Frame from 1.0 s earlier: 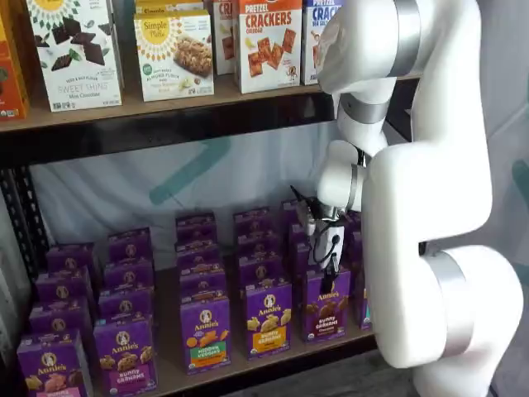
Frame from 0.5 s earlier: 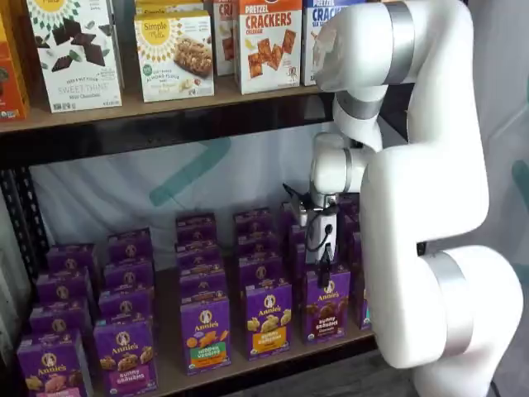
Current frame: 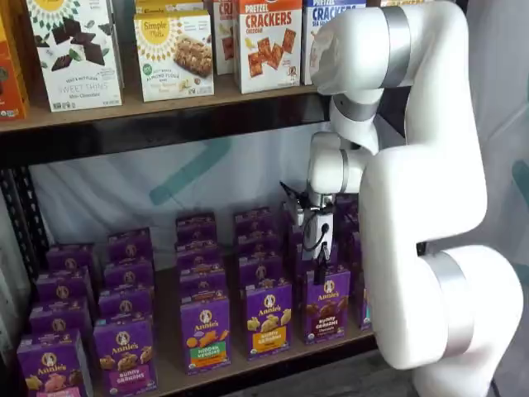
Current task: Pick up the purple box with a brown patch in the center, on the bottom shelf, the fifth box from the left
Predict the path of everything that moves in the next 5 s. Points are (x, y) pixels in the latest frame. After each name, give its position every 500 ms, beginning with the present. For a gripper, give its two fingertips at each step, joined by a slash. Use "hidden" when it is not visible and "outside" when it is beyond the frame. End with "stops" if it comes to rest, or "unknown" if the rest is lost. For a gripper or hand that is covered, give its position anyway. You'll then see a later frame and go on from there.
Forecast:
purple chocolate Bunny Grahams box: (326, 306) (326, 306) (326, 306) (326, 306) (326, 306) (327, 306) (327, 306) (328, 306) (328, 308) (329, 313) (328, 317)
robot gripper: (318, 285)/(316, 272) (317, 285)/(315, 272) (321, 289)/(318, 276) (322, 296)/(319, 283) (322, 301)/(318, 288) (322, 300)/(319, 288) (322, 298)/(319, 289) (322, 297)/(319, 289) (322, 298)/(319, 290) (322, 301)/(320, 294) (322, 304)/(319, 296)

